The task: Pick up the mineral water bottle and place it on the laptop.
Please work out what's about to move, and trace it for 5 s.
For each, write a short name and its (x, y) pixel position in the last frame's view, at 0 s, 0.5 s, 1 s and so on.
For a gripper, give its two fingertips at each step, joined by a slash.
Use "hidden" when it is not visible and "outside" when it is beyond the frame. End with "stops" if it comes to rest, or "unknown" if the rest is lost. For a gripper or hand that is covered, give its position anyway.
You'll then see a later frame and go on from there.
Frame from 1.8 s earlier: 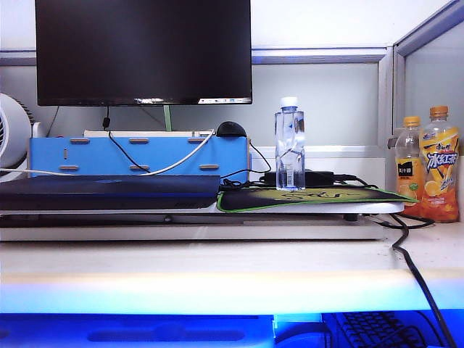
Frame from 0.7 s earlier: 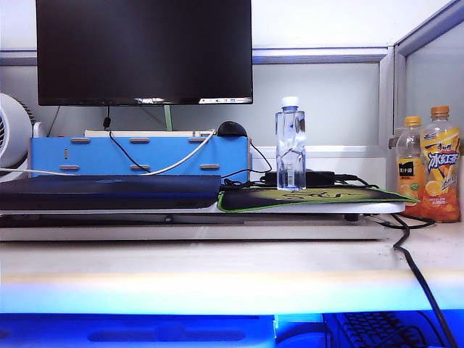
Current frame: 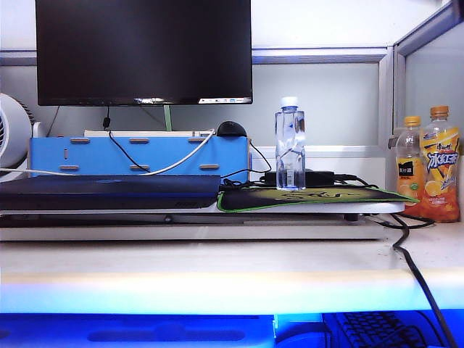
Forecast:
clear water bottle with white cap: (290, 144) (290, 144) (290, 144) (290, 144) (290, 144) (290, 144) (289, 136) (252, 54) (181, 71) (147, 99) (143, 121)
robot's right gripper: outside (324, 58)/(368, 58) (284, 110)/(322, 108) (271, 133)/(307, 131) (268, 135)/(302, 132) (264, 142)/(298, 139) (279, 143)/(293, 142) (236, 51)/(250, 54) (145, 58)/(161, 63) (127, 92)/(143, 97) (121, 121)/(138, 125)

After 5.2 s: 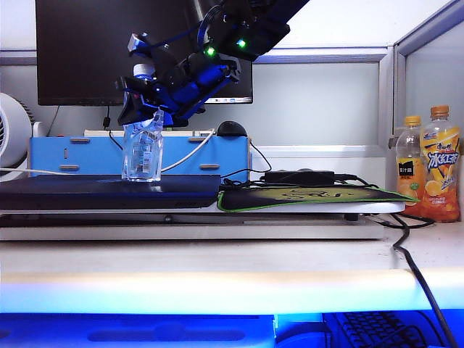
robot's right gripper: (121, 122)/(138, 125) (120, 124)/(137, 127) (106, 120)/(146, 126) (110, 57)/(150, 67) outside outside outside outside outside outside outside

